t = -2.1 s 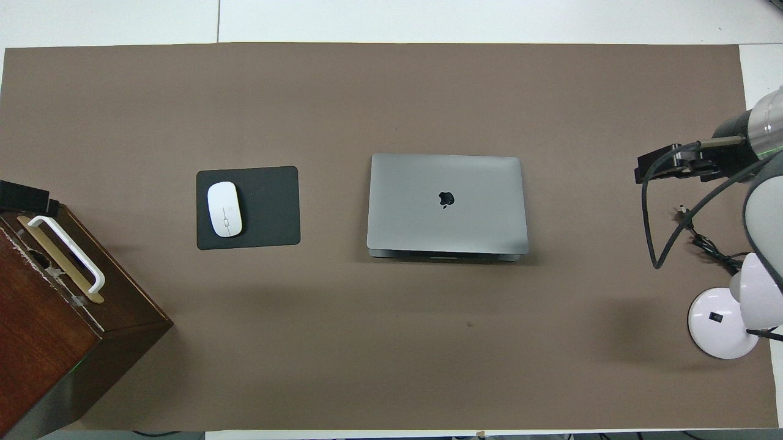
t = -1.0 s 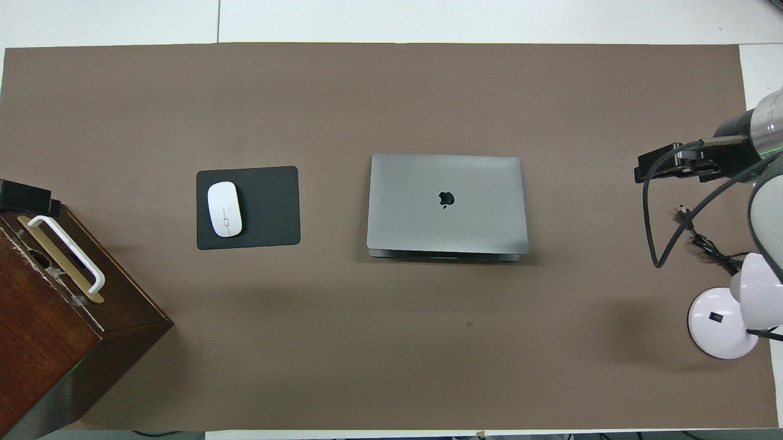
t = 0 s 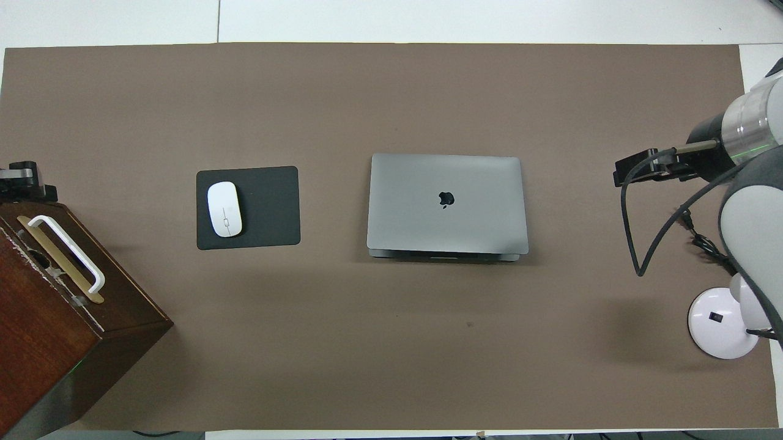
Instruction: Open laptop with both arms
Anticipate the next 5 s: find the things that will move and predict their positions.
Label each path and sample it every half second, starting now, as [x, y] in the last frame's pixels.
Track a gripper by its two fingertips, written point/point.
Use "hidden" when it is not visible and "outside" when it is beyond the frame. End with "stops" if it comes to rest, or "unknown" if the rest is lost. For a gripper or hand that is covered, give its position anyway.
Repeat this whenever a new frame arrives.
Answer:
robot's left gripper: [47, 193]/[47, 193] [61, 205]/[60, 205] [96, 200]/[96, 200] [189, 225]/[189, 225] [244, 249]/[244, 249] [281, 238]/[280, 238] [308, 241]/[307, 240] [331, 254]/[330, 254] [362, 271]/[361, 270] [374, 252]/[374, 251] [376, 243]/[375, 243]
robot's right gripper: [679, 173]/[619, 178] [656, 175]/[597, 184] [622, 184]/[565, 197] [590, 205]/[535, 216] [565, 221]/[514, 230] [537, 225]/[490, 246] [528, 233]/[484, 260] [519, 244]/[480, 275] [512, 242]/[474, 273] stops

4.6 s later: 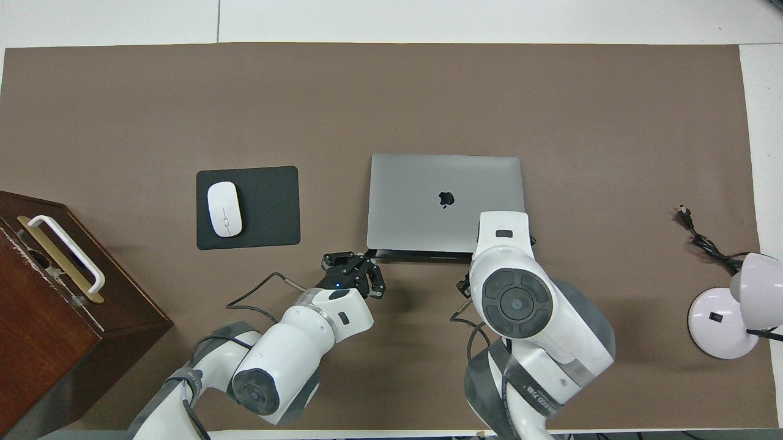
robot's right gripper: [510, 239]/[475, 271] [508, 238]/[473, 270] [507, 239]/[472, 271] [507, 239]/[472, 271] [503, 240]/[469, 272] [492, 235]/[460, 266] [491, 228]/[459, 260] [493, 218]/[462, 251] [492, 212]/[462, 246] [493, 193]/[462, 228] [498, 170]/[465, 206]

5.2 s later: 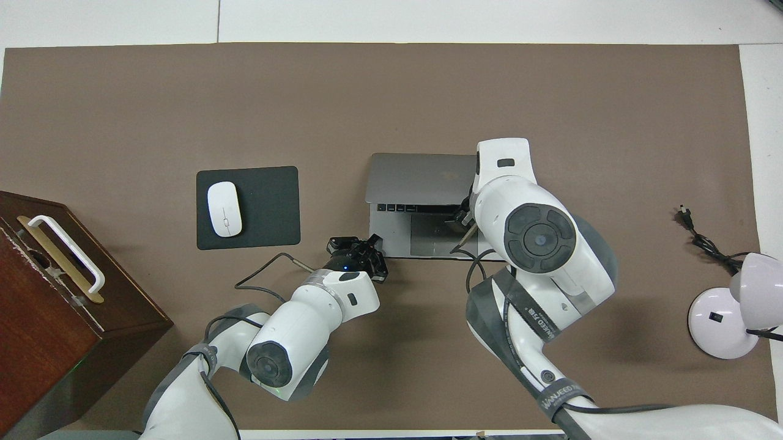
silver laptop: [450, 207] [448, 207] [449, 199] [450, 189] stops
robot's left gripper: [376, 236]/[376, 236] [376, 236]/[376, 236] [376, 236]/[376, 236] [376, 236]/[376, 236] [376, 236]/[376, 236] [376, 236]/[376, 236] [376, 236]/[376, 236] [376, 236]/[376, 235] [377, 227]/[377, 227] [356, 226]/[355, 226] [304, 234]/[272, 222]
robot's right gripper: [497, 163]/[464, 199] [515, 129]/[480, 167] [522, 107]/[487, 148] [530, 83]/[494, 126] [538, 72]/[502, 116] [538, 66]/[503, 110] [543, 79]/[507, 122] [558, 104]/[517, 145] [616, 137]/[568, 175] [666, 191]/[604, 207] [716, 232]/[647, 240]

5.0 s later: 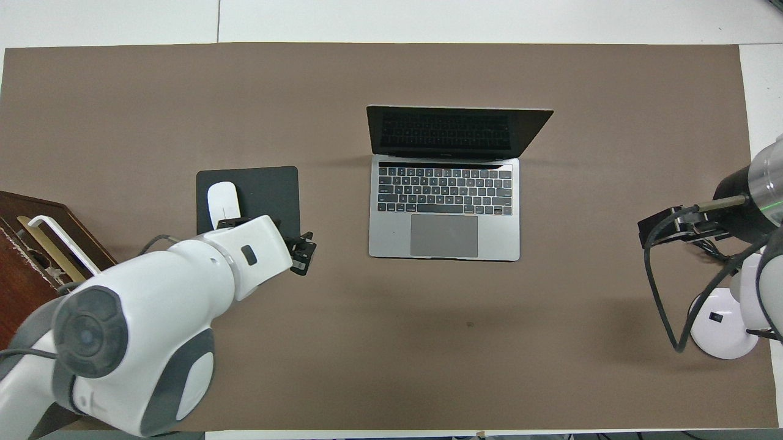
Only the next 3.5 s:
robot's left gripper: [308, 234]/[280, 223] [219, 235]/[161, 224] [72, 210]/[10, 219] [58, 201]/outside [60, 211]/outside [50, 196]/outside stops
robot's right gripper: [715, 232]/[646, 239] [711, 216]/[645, 220] [708, 203]/[645, 206] [720, 208]/[654, 208] [730, 206]/[663, 204] [747, 205]/[678, 202] [744, 209]/[676, 206] [737, 208]/[671, 204]

